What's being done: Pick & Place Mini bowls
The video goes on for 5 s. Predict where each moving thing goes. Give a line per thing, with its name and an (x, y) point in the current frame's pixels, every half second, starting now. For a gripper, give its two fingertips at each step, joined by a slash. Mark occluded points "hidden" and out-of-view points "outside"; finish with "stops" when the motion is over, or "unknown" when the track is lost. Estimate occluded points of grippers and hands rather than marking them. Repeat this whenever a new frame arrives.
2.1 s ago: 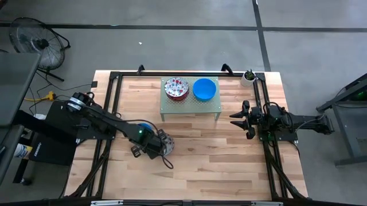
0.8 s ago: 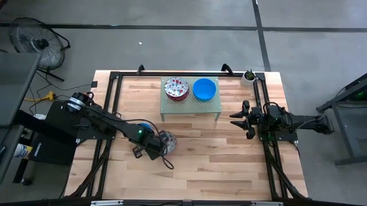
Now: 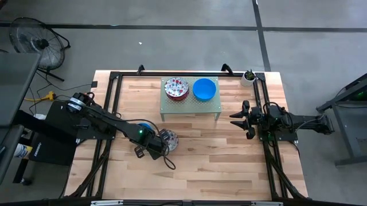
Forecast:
white floral patterned bowl: (167, 141) (170, 140) (176, 141) (178, 128) (174, 98) (175, 86) (176, 77) (177, 82) (177, 85) stops
robot's left gripper: (159, 145)/(159, 145) (161, 144)/(161, 144) (166, 145)/(166, 145) (167, 134)/(167, 134) (165, 105)/(165, 105) (165, 88)/(165, 88) (169, 82)/(169, 82) (168, 88)/(168, 88) (168, 91)/(168, 91) (169, 91)/(169, 91) (171, 90)/(169, 92)

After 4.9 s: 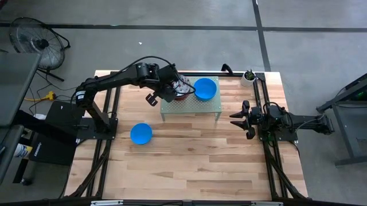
robot's left gripper: (171, 91)/(169, 92) (169, 88)/(166, 92) (164, 87)/(160, 92) (147, 102)/(145, 108) (138, 120)/(136, 125) (139, 134)/(136, 139) (139, 139)/(137, 144) (141, 139)/(139, 144) (143, 141)/(142, 142) stops

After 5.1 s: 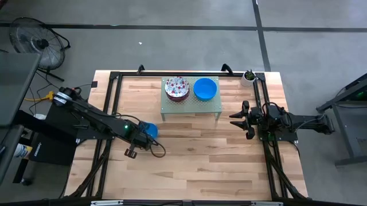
blue bowl: (147, 132) (159, 133) (170, 134) (182, 128) (196, 111) (200, 108) (193, 122) (195, 127) (194, 135) (192, 138) (192, 140)
robot's left gripper: (144, 142)/(144, 142) (151, 143)/(151, 143) (161, 144)/(161, 144) (182, 139)/(182, 139) (202, 116)/(202, 116) (192, 116)/(192, 116) (184, 129)/(184, 129) (183, 132)/(183, 132) (182, 139)/(182, 139) (179, 142)/(179, 142) (181, 142)/(181, 142)

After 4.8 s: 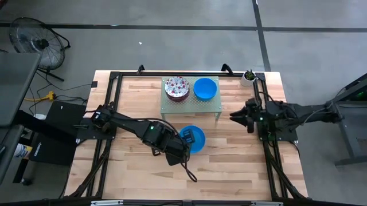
blue bowl: (192, 140) (193, 141) (196, 133) (196, 134) (196, 134) (196, 134) (195, 133) (193, 133) (193, 136) (196, 137) (199, 138)
robot's left gripper: (181, 142)/(181, 142) (181, 142)/(181, 142) (185, 136)/(185, 136) (186, 136)/(186, 136) (186, 136)/(186, 136) (185, 135)/(185, 135) (185, 135)/(185, 135) (181, 135)/(181, 135) (182, 135)/(182, 135) (185, 136)/(185, 136) (188, 136)/(188, 136)
robot's right gripper: (229, 119)/(229, 116) (223, 118)/(225, 116) (217, 125)/(221, 122) (211, 132)/(214, 129) (210, 132)/(214, 130) (211, 133)/(214, 130) (207, 130)/(211, 127) (205, 134)/(208, 130) (208, 135)/(210, 131) (208, 130)/(210, 126) (207, 132)/(210, 127)

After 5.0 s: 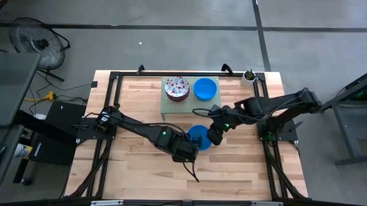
blue bowl: (199, 138) (200, 138) (202, 137) (203, 137) (206, 136) (211, 136) (216, 134) (219, 130) (221, 126) (220, 122) (219, 106)
robot's left gripper: (188, 136)/(188, 136) (189, 136)/(189, 136) (192, 137)/(191, 137) (194, 135)/(185, 135) (190, 130)/(182, 131) (183, 125)/(176, 127) (174, 111)/(169, 117) (160, 107)/(159, 115) (148, 102)/(150, 110) (139, 101)/(141, 109) (143, 108)/(144, 116)
robot's right gripper: (207, 132)/(210, 127) (208, 133)/(210, 129) (210, 130)/(210, 130) (212, 131)/(212, 131) (212, 128)/(212, 128) (216, 127)/(216, 127) (221, 127)/(221, 127) (224, 122)/(224, 122) (226, 117)/(226, 117) (225, 116)/(225, 116) (224, 102)/(224, 102)

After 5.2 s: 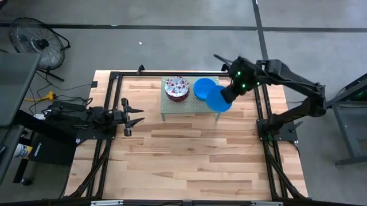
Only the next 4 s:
blue bowl: (219, 98) (210, 85) (208, 86) (207, 87) (206, 88) (206, 88) (203, 89) stops
robot's right gripper: (225, 95)/(225, 95) (217, 83)/(217, 83) (213, 83)/(213, 83) (215, 85)/(215, 85) (214, 87)/(215, 86) (213, 87)/(216, 86) (211, 85)/(214, 84) (221, 85)/(224, 84) (222, 103)/(224, 101)

